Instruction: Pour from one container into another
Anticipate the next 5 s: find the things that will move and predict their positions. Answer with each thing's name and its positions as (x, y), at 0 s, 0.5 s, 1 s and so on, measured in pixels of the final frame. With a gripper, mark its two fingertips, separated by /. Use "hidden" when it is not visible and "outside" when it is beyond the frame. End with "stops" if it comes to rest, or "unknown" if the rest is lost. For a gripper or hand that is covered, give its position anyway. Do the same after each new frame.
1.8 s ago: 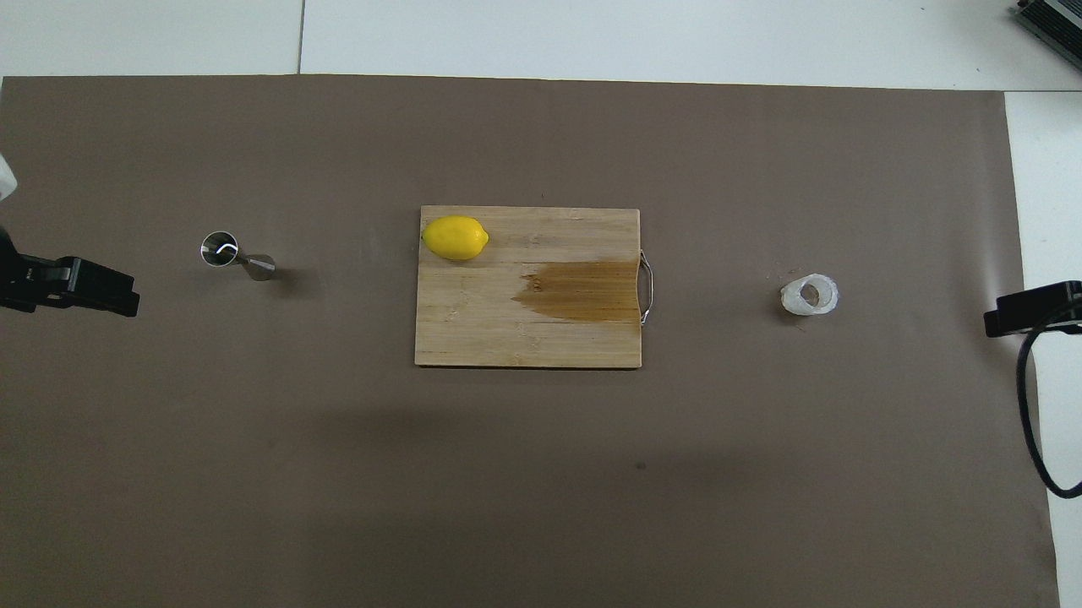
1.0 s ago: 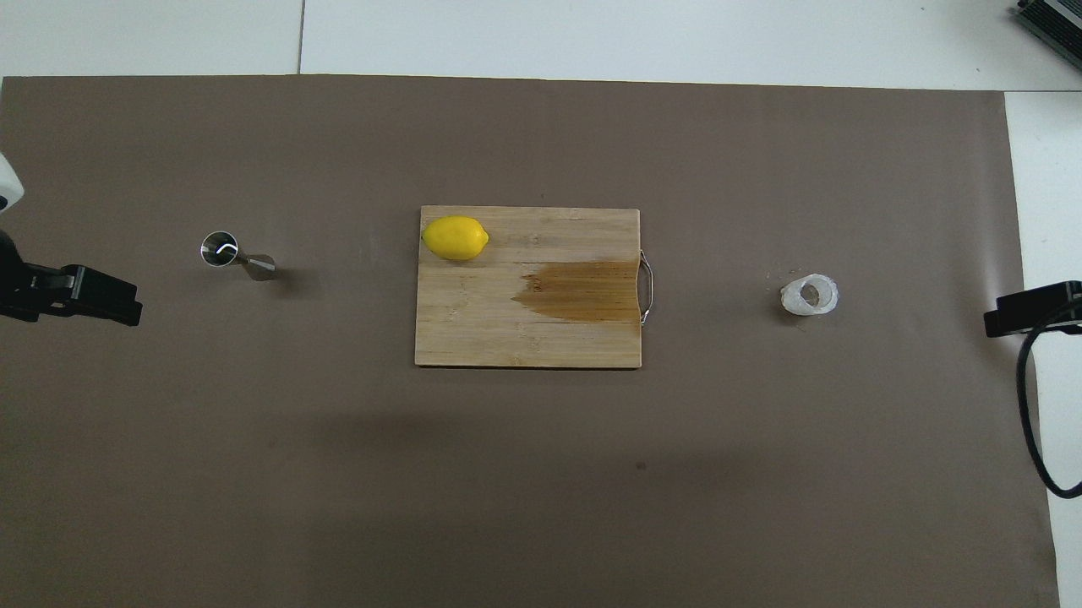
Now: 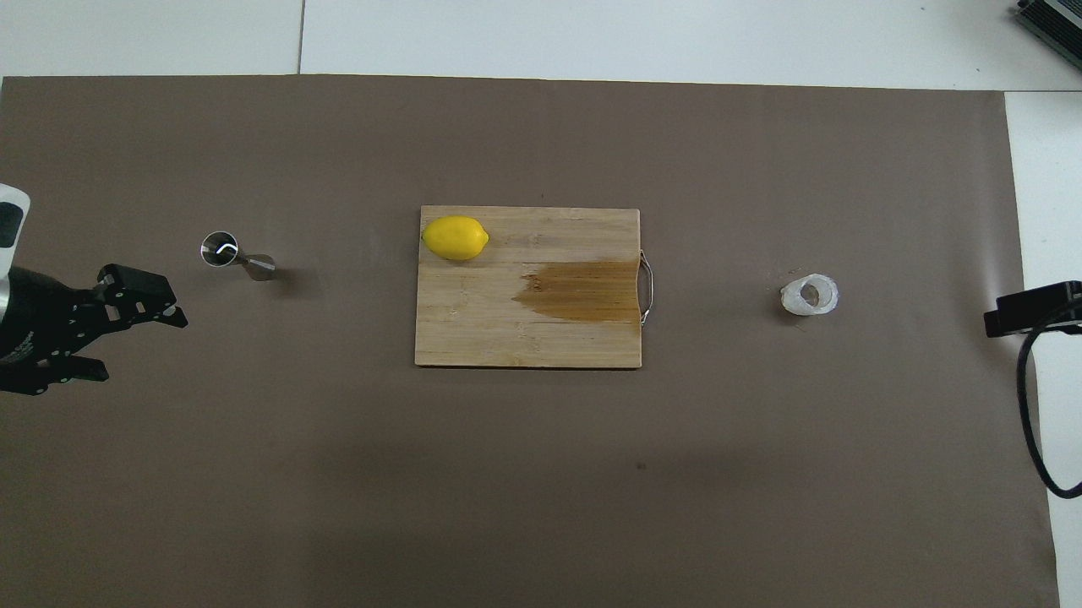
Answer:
robot's left gripper: (175, 317)/(100, 369) (158, 304)/(116, 379) (169, 280)/(153, 362) (171, 266)/(187, 344) (152, 255)/(194, 316) (154, 252)/(207, 292) (170, 247)/(227, 277) (171, 252)/(229, 274) (186, 248)/(245, 267) stops

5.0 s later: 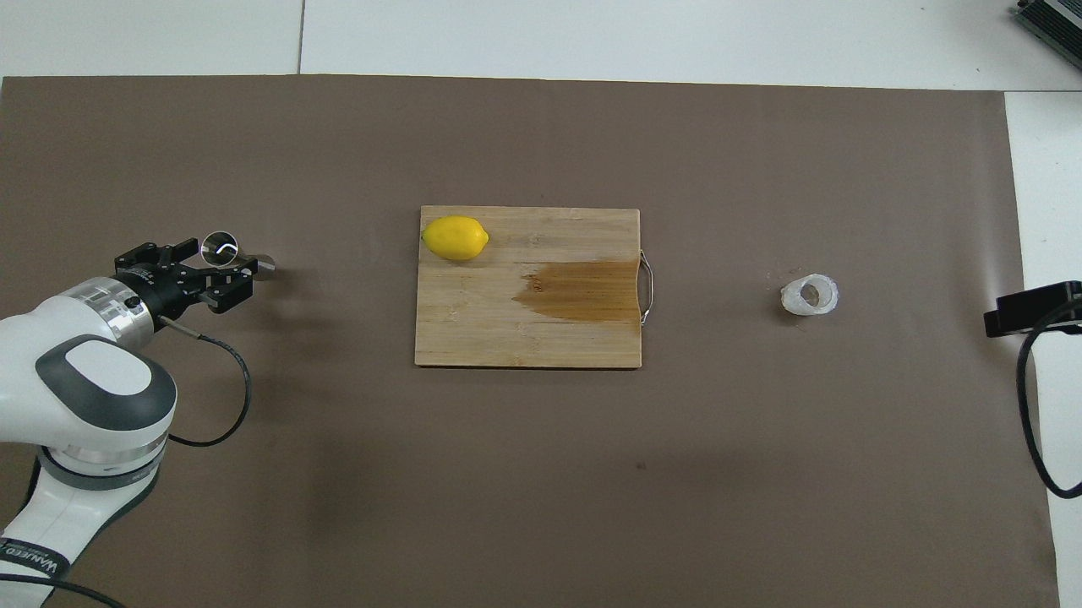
steel jigger: (237, 255) (237, 255) (237, 255) (237, 255) (237, 255) (240, 246) (250, 218) (345, 203) (469, 239) (523, 266) (549, 276)
robot's left gripper: (192, 243)/(248, 261) (189, 243)/(241, 256) (196, 242)/(247, 255) (203, 242)/(244, 252) (208, 242)/(241, 250) (210, 232)/(242, 240) (218, 202)/(251, 212) (319, 185)/(350, 201) (462, 218)/(490, 245) (524, 252)/(548, 285) (545, 255)/(567, 286)

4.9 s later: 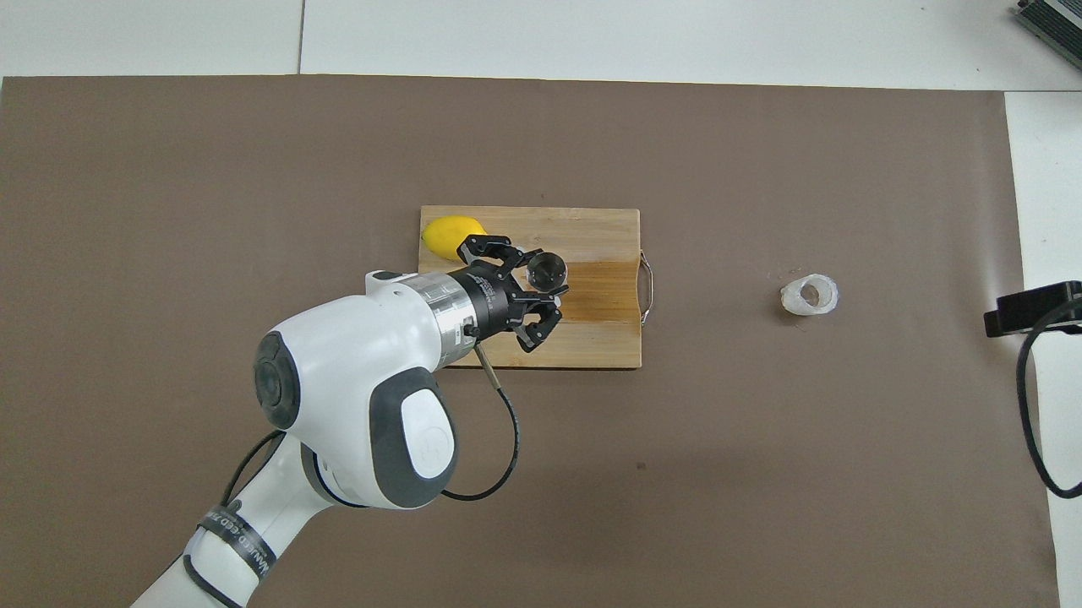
steel jigger: (546, 274) (562, 284) (573, 292) stops
robot's left gripper: (538, 253)/(561, 284) (560, 266)/(581, 296) (569, 275)/(587, 306) (569, 277)/(587, 307) (564, 271)/(589, 313) (559, 256)/(593, 314) (529, 219)/(563, 285) (498, 200)/(515, 275) (452, 194)/(445, 274) (363, 205)/(322, 275) (290, 243)/(219, 277)
robot's right gripper: outside/(997, 324) outside/(997, 324) outside/(997, 324) outside/(997, 324) outside/(997, 324) outside/(997, 324) outside/(996, 327) outside/(1001, 328) outside/(1050, 339) outside/(1066, 348) (1027, 261)/(991, 324)

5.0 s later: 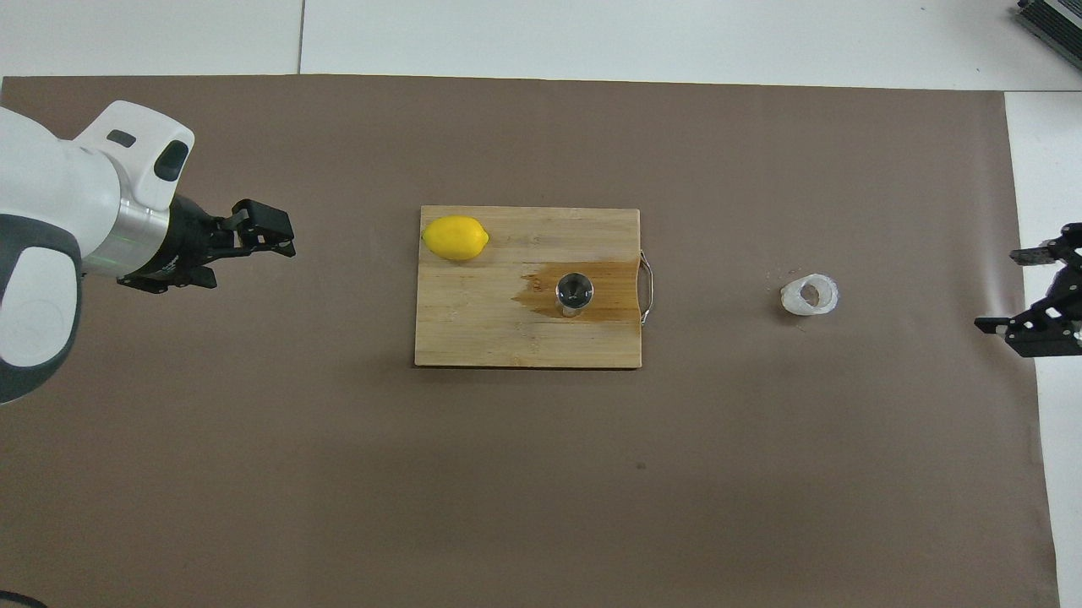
small clear cup: (810, 296) (810, 296) (810, 296) (810, 296) (810, 296) (810, 296) (810, 294) (806, 290) (784, 274) (719, 239) (666, 247)
robot's left gripper: (285, 246)/(212, 276) (240, 266)/(157, 269) (172, 275)/(84, 276) (127, 288)/(30, 285) (129, 293)/(33, 290) (120, 292)/(24, 292) (113, 300)/(17, 301) (102, 302)/(6, 303) (105, 309)/(10, 311) stops
robot's right gripper: (1017, 258)/(984, 321) (940, 263)/(922, 320) (903, 263)/(888, 315) (874, 262)/(860, 313) (842, 264)/(835, 317) (805, 264)/(799, 318) (801, 270)/(796, 324) (797, 277)/(794, 306) (776, 264)/(773, 294) (706, 226)/(701, 259) (661, 229)/(657, 264)

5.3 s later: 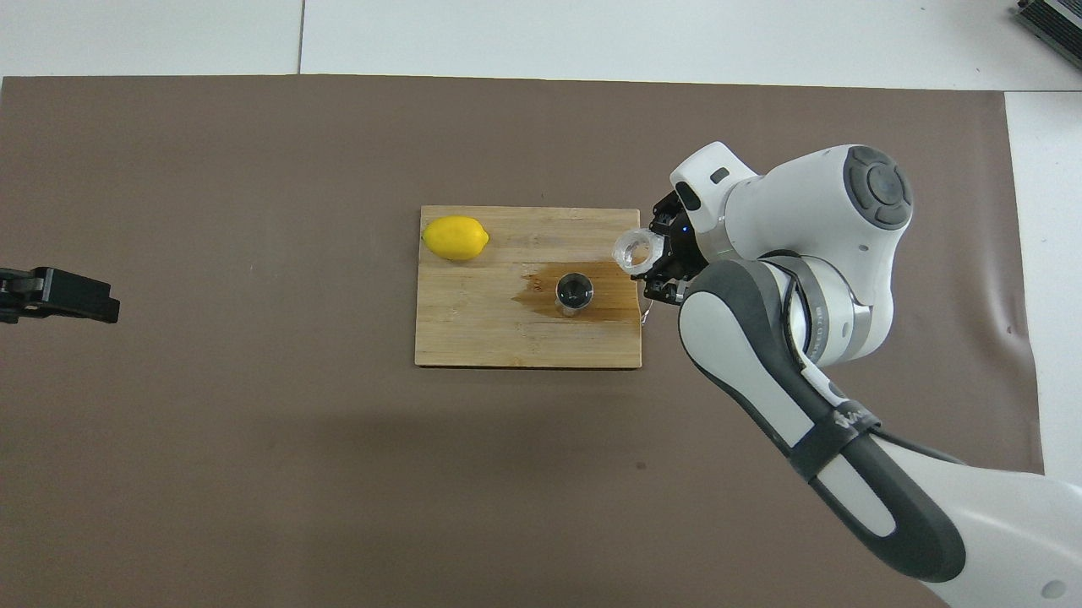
small clear cup: (637, 252) (631, 255) (615, 261) (607, 265) hidden hidden hidden hidden hidden hidden hidden
robot's right gripper: (641, 239)/(638, 274) (642, 237)/(639, 272) (624, 243)/(621, 279) (623, 239)/(623, 276) (617, 236)/(621, 273) (618, 242)/(624, 279) (615, 247)/(621, 284) stops

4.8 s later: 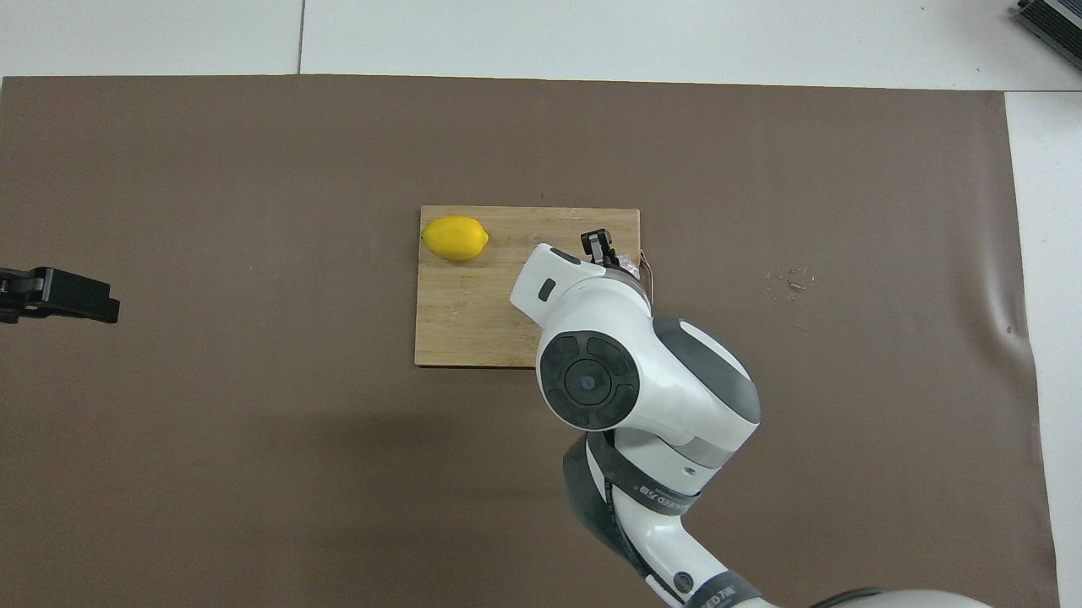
small clear cup: hidden hidden hidden hidden hidden (607, 269) (639, 250) (684, 228) (724, 219) (763, 225) (794, 246)
robot's right gripper: (608, 253)/(618, 289) (609, 251)/(620, 286) (611, 250)/(620, 285) (610, 246)/(617, 283) (612, 247)/(616, 284) (621, 245)/(618, 285) (651, 232)/(643, 272) (679, 218)/(668, 256) (723, 207)/(710, 244) (765, 206)/(752, 239) (797, 231)/(787, 261)

